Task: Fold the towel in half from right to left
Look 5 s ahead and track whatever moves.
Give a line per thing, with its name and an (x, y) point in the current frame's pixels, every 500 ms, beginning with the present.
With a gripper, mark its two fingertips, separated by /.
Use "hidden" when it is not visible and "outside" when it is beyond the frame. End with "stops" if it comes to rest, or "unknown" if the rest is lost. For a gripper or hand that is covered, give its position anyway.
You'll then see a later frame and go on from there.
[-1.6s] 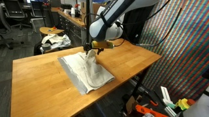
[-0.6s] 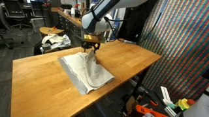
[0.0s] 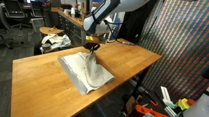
gripper: (92, 53)/(90, 53) (89, 52)/(89, 52) (80, 50)/(79, 50) (73, 51)/(72, 51) (71, 51)/(70, 51) (71, 52)/(71, 52) (67, 50)/(66, 50) (62, 45)/(61, 45) (62, 47)/(61, 46) (64, 46)/(55, 43) (74, 43)/(63, 40)

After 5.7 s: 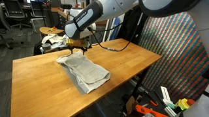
gripper: (83, 54)/(73, 53) (86, 59)/(75, 59) (87, 61)/(77, 61) (88, 59)/(77, 58) (90, 56)/(81, 54) (91, 54)/(82, 52) (93, 51)/(82, 50) (92, 51)/(79, 52) (87, 59)/(73, 64) (89, 59)/(76, 64) (95, 69)/(84, 77)

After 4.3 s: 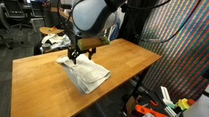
gripper: (89, 59)/(75, 63) (94, 65)/(81, 71) (95, 72)/(85, 81) (92, 76)/(83, 84) (90, 80)/(87, 83) (90, 81)/(90, 82) (88, 83)/(88, 84) (88, 83)/(85, 88) (88, 68)/(80, 76) (87, 59)/(77, 65) (81, 57)/(70, 61)

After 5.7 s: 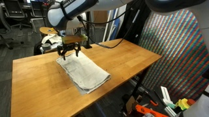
gripper: (77, 56)/(65, 60) (74, 56)/(63, 59) (73, 57)/(62, 59) (72, 57)/(61, 59) (73, 57)/(62, 59) (73, 56)/(62, 57) (73, 55)/(62, 55) (73, 53)/(62, 54) (78, 54)/(68, 57) (84, 58)/(76, 62) (91, 62)/(84, 67)

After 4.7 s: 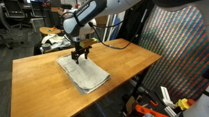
gripper: (86, 59)/(78, 63) (95, 65)/(88, 70) (103, 70)/(96, 76) (106, 72)/(100, 78) (111, 74)/(103, 80) (112, 73)/(103, 78) (117, 72)/(108, 77) (118, 72)/(109, 77) (117, 68)/(108, 72) (117, 62)/(108, 68) (111, 56)/(103, 64)

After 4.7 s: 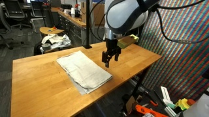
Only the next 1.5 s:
gripper: (116, 61)/(108, 67) (108, 53)/(100, 61) (98, 49)/(90, 56) (89, 49)/(81, 55)

